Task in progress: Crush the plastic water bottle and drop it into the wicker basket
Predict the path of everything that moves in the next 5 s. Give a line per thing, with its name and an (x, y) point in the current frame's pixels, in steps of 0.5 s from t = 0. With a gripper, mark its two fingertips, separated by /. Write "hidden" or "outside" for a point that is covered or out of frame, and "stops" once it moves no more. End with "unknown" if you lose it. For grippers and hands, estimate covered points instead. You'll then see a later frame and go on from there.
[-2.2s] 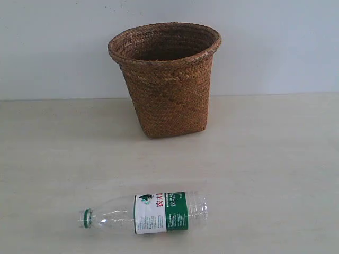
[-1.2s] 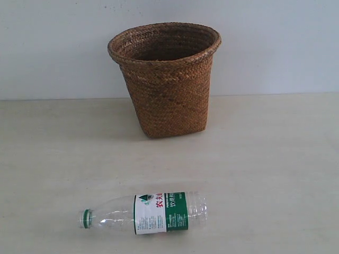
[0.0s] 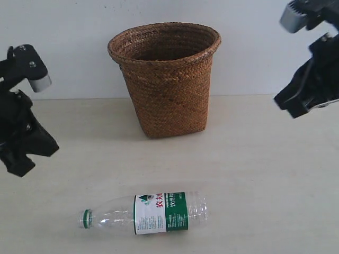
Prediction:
clear plastic water bottle: (144, 214) (144, 214) (144, 214) (144, 214) (147, 215) (150, 217) (153, 219) (152, 208) stops
robot's left gripper: (52, 148)/(53, 150) (75, 180)/(68, 212) (96, 203)/(88, 239) (99, 206)/(93, 240) (98, 215)/(95, 234) (98, 216)/(95, 235) (100, 217)/(96, 236) (99, 210)/(98, 228) stops
robot's right gripper: (277, 105)/(277, 104) (206, 162)/(206, 162) (197, 164)/(198, 164) (194, 169)/(194, 169) (177, 172)/(177, 172) (143, 182)/(143, 182) (153, 202)/(153, 202) (139, 168)/(140, 168) (138, 197)/(138, 197) (140, 212)/(140, 211) (150, 214)/(150, 214)

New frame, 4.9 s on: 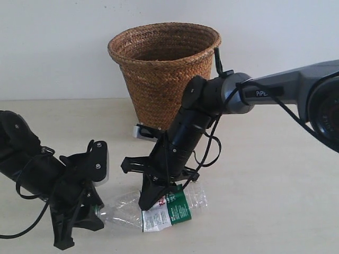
clear plastic water bottle: (152, 208) (155, 208) (153, 206) (152, 208) (152, 210) (158, 198) (166, 182) (167, 141) (146, 2) hidden hidden
robot's left gripper: (99, 209)/(98, 227) (101, 210)/(100, 229) (100, 210)/(100, 228) (100, 210)/(99, 229) (100, 208)/(99, 227) (100, 209)/(99, 227) (100, 205)/(100, 223) (117, 166)/(116, 186) (120, 3)/(136, 21) (124, 0)/(152, 25) (116, 76)/(117, 78)
robot's right gripper: (148, 214)/(148, 214) (151, 208)/(151, 208) (151, 175)/(151, 175) (167, 201)/(167, 201) (169, 216)/(169, 216) (169, 203)/(169, 202) (188, 148)/(188, 147) (292, 156)/(292, 156) (291, 149)/(291, 149) (287, 150)/(287, 150) (296, 140)/(296, 140)

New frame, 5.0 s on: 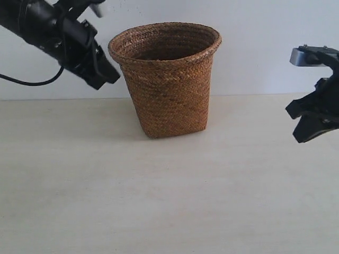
robot's left gripper: (116, 76)/(117, 78) (53, 110)/(54, 111) (11, 125)/(14, 127) outside outside outside outside outside outside outside outside
robot's right gripper: (296, 140)/(296, 140) outside outside outside outside outside outside stops

